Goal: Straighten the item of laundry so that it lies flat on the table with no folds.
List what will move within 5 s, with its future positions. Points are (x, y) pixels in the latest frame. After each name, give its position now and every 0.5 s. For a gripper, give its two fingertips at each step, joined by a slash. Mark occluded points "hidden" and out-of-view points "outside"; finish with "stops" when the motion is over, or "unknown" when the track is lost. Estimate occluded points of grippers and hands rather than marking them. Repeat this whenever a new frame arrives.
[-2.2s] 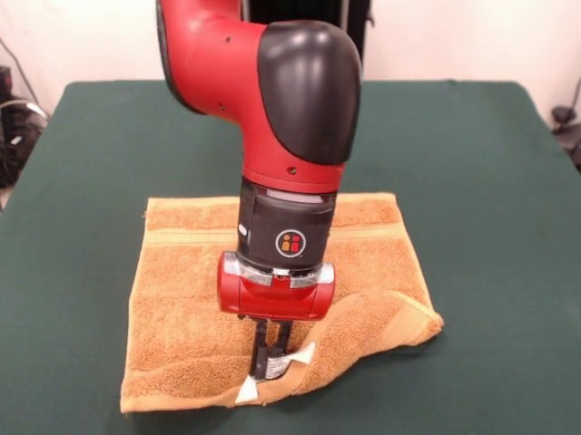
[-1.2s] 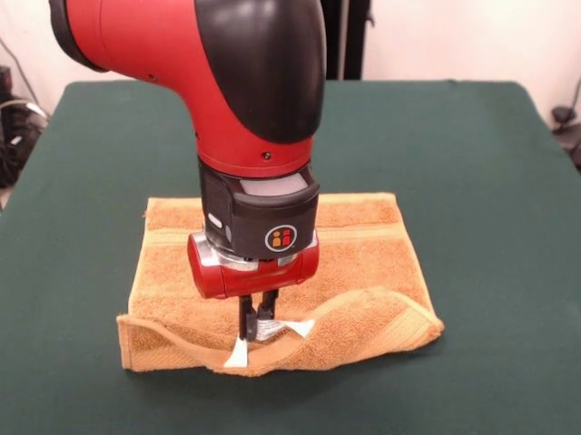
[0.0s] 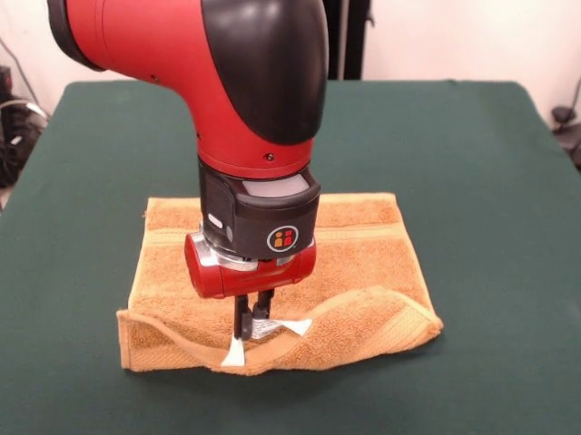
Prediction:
orange towel: (276, 286) (276, 286) (276, 286) (274, 288) (274, 288) (274, 288) (269, 284) (260, 277) (254, 273) stops
gripper: (249, 335)/(249, 335) (249, 336)/(249, 336) (247, 337)/(249, 336) (227, 341)/(268, 332) (226, 341)/(268, 332) (226, 342)/(267, 332) (219, 329)/(260, 319) (204, 273)/(246, 263) (205, 265)/(250, 256) (201, 275)/(246, 265) (198, 290)/(242, 281)

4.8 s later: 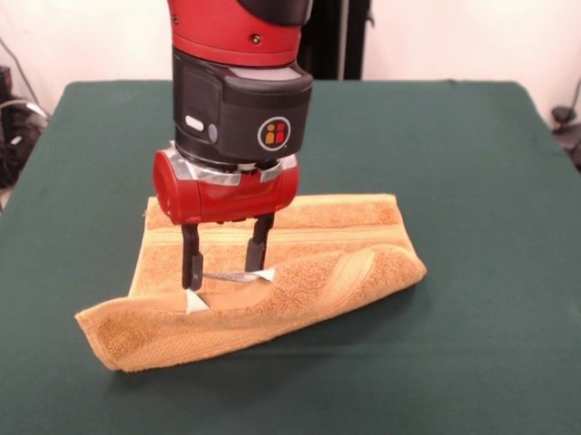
orange towel: (252, 275) (250, 279) (261, 306) (263, 311) stops
gripper: (199, 287)/(244, 277) (194, 306)/(233, 293) (173, 369)/(178, 344) (218, 396)/(195, 374) (214, 403)/(191, 383) (101, 348)/(80, 331) (53, 298)/(30, 282) outside outside (22, 223)/(4, 207) (50, 231)/(29, 214)

